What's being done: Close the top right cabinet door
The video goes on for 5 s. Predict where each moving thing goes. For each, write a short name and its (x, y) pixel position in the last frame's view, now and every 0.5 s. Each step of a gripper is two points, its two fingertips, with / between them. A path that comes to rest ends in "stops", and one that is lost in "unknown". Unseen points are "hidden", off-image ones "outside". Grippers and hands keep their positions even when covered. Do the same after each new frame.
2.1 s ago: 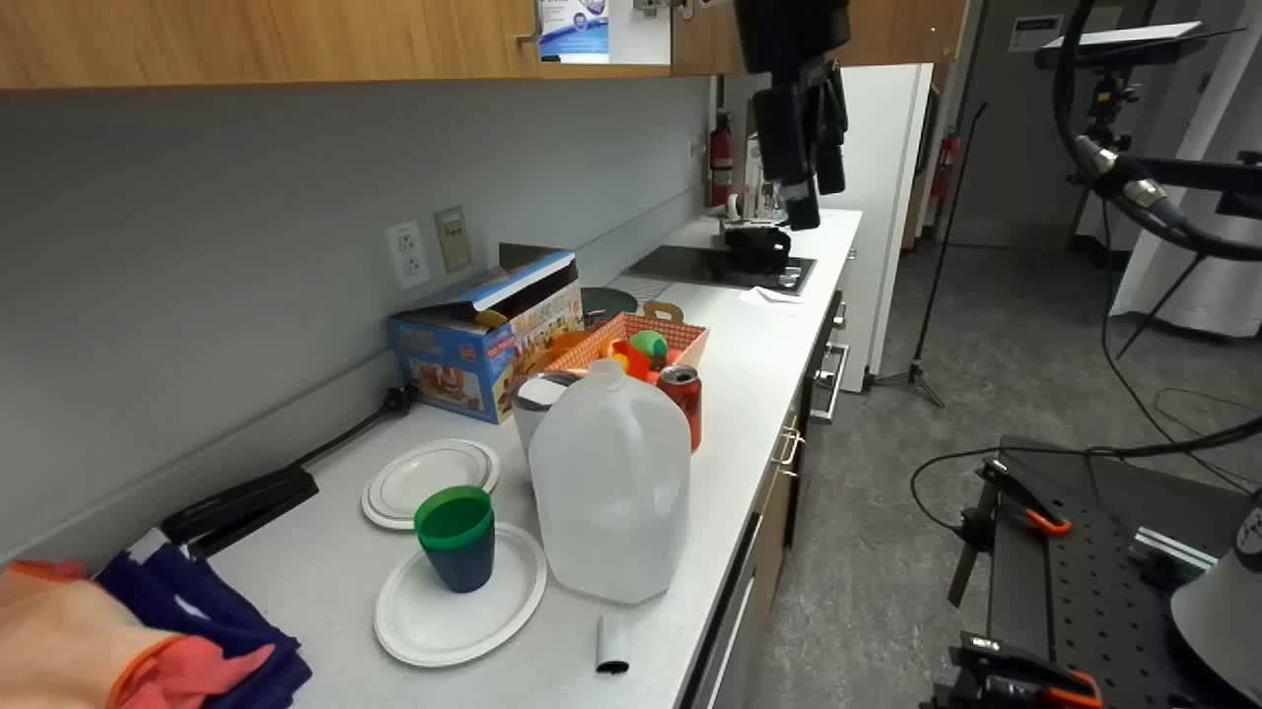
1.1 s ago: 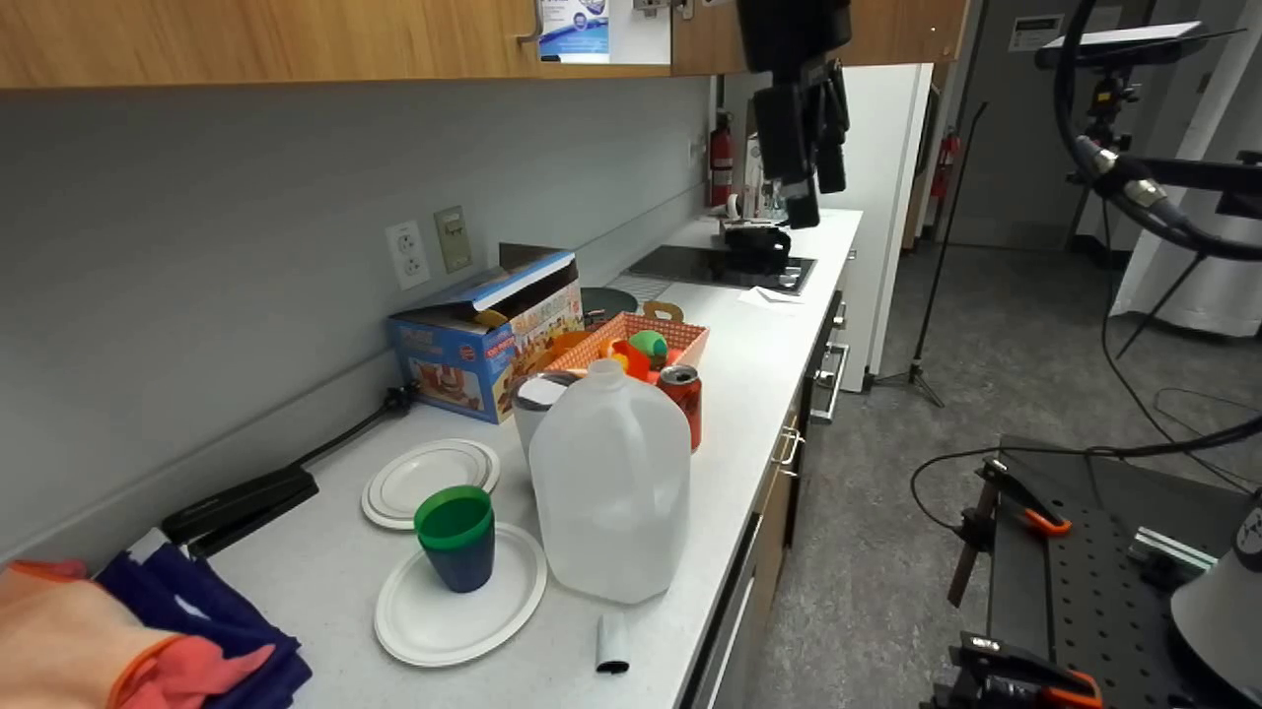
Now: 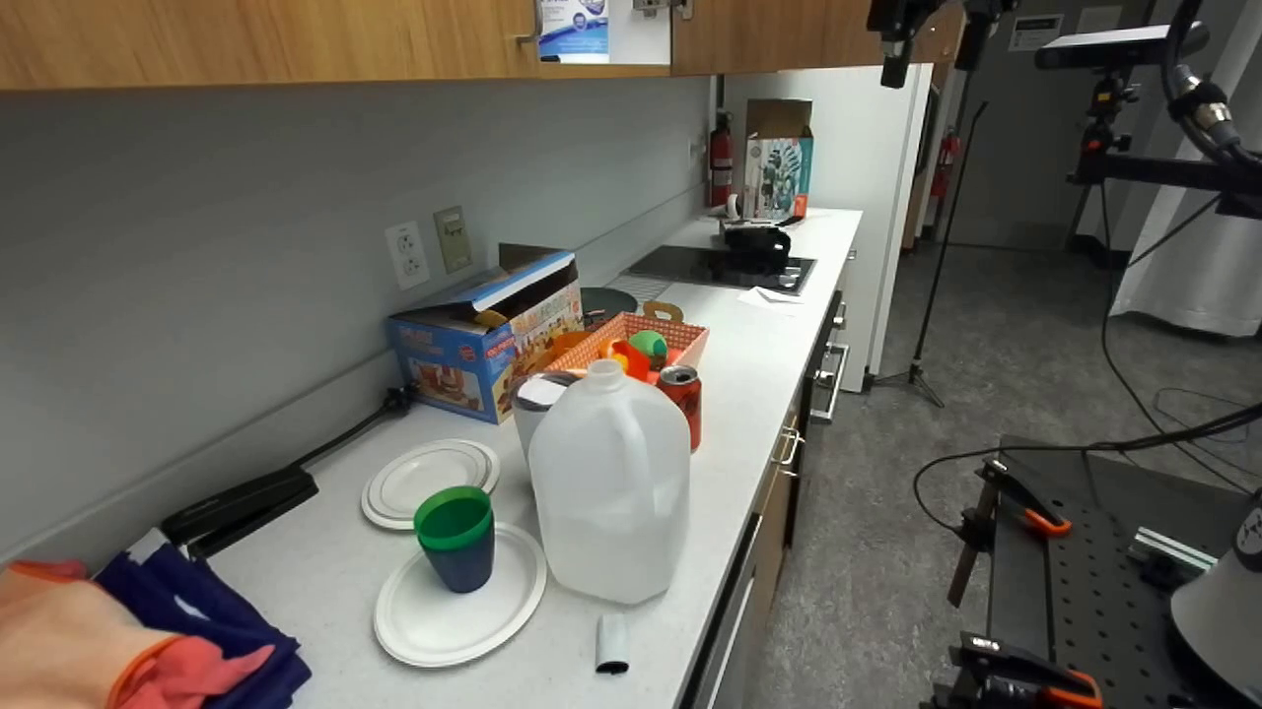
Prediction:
black robot gripper: (891, 85)/(966, 69) (891, 77)/(974, 64) (915, 57)/(1006, 49) outside outside outside outside outside outside outside outside

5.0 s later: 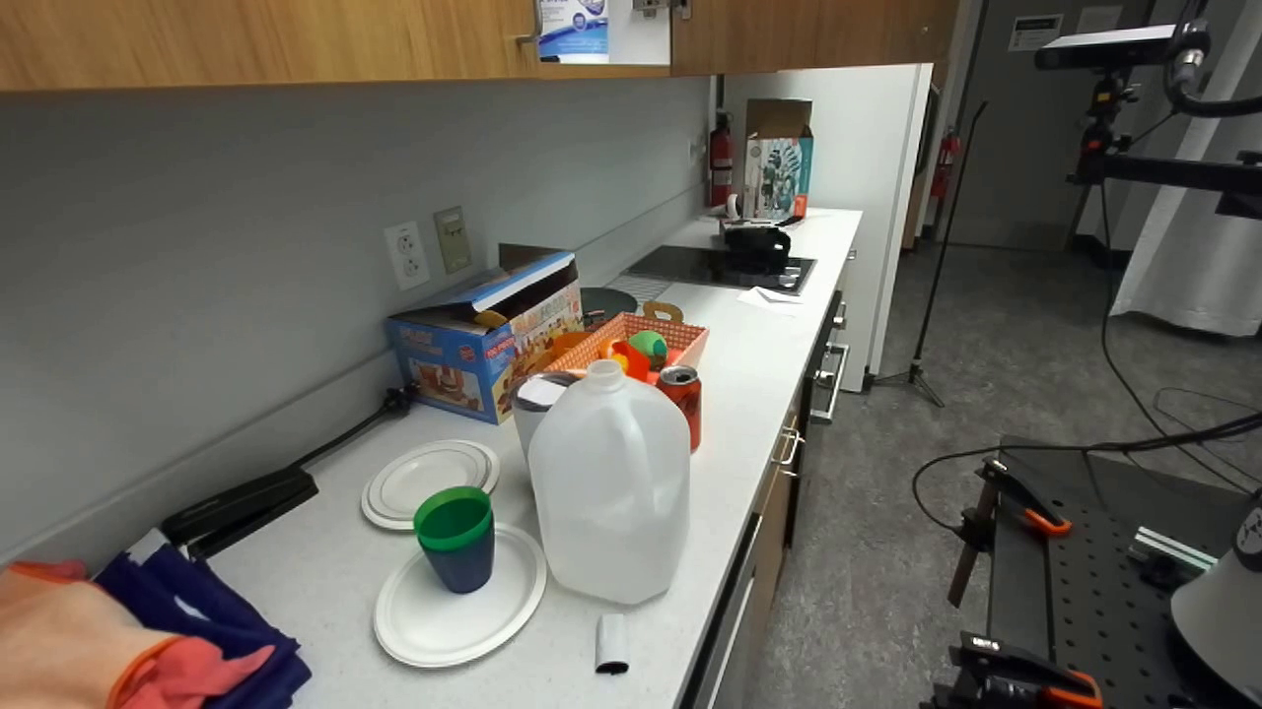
wooden cabinet door: (814, 33) (808, 33) (806, 33) (801, 33) (780, 33) (761, 35) (748, 35) (737, 35) (726, 35) (713, 35) (693, 35)

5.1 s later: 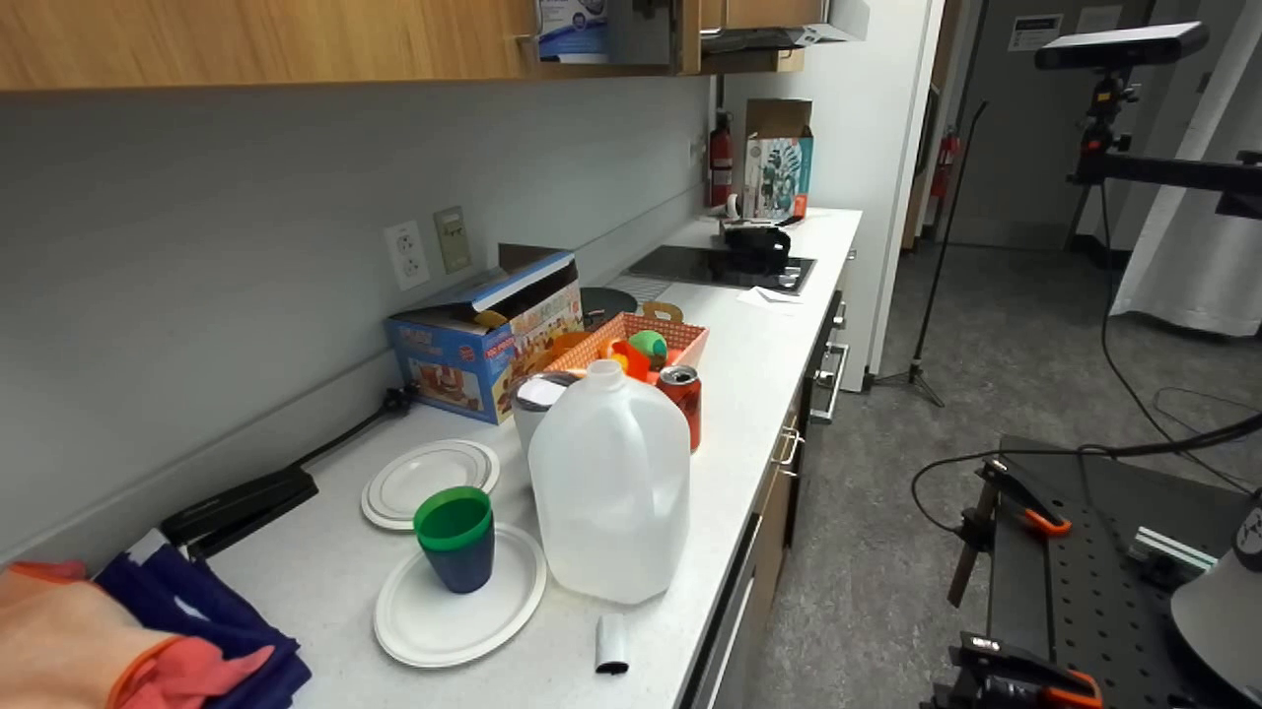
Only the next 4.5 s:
wooden cabinet door: (690, 35) (634, 37) (615, 37) stops

